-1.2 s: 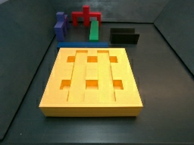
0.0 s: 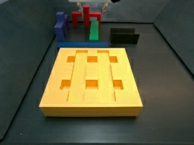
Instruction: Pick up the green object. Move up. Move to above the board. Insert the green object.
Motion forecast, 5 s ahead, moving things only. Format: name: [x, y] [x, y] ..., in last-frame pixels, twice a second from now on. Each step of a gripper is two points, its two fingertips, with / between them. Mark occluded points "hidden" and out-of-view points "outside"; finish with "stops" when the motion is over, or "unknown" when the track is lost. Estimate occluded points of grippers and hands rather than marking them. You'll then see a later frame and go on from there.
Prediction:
green rectangular block: [94, 31] [94, 31] [94, 31] [94, 31] [94, 31] [91, 31] [91, 30] [91, 30] [90, 28] [90, 21] hidden
robot gripper: [83, 19]/[102, 19] [82, 27]/[101, 27] [83, 30]/[101, 30] [83, 31]/[101, 32] [84, 33]/[100, 33] [87, 33]/[96, 33] [86, 33]/[96, 33] [86, 32]/[96, 32] [85, 30]/[95, 30] [85, 22]/[95, 22] outside

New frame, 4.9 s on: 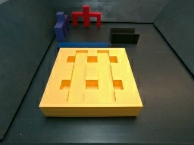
green rectangular block: hidden hidden hidden hidden hidden hidden hidden [85, 35] [81, 54] [77, 65] [77, 70]
robot gripper: outside outside outside outside outside outside outside [76, 33]/[96, 34] [73, 52]/[91, 53] [69, 63]/[86, 63] [69, 68]/[86, 68]

